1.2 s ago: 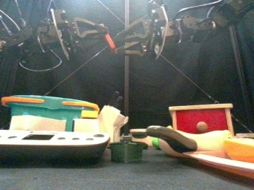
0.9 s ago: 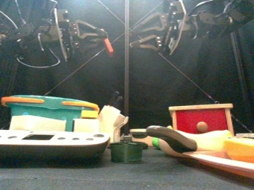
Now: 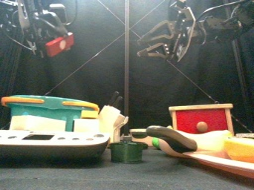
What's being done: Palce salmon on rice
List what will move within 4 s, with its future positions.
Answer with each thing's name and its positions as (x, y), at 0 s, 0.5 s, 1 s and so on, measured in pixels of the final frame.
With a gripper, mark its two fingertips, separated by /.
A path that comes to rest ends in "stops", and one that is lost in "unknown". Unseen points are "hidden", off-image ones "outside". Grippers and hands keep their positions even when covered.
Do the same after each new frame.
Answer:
red toy salmon slice: (60, 44) (55, 65) (43, 79) (32, 80) (33, 88) (34, 96) (35, 101) (37, 106) (38, 108)
left gripper: (67, 36)/(53, 42) (63, 59)/(48, 62) (53, 76)/(41, 75) (47, 77)/(32, 75) (50, 88)/(35, 84) (52, 96)/(37, 92) (54, 101)/(38, 97) (56, 106)/(40, 102) (57, 108)/(41, 104)
right gripper: (138, 42)/(137, 55) (136, 49)/(136, 60) (136, 50)/(136, 61) (139, 53)/(138, 65) (144, 56)/(142, 68) (147, 61)/(144, 73) (148, 61)/(144, 73) stops

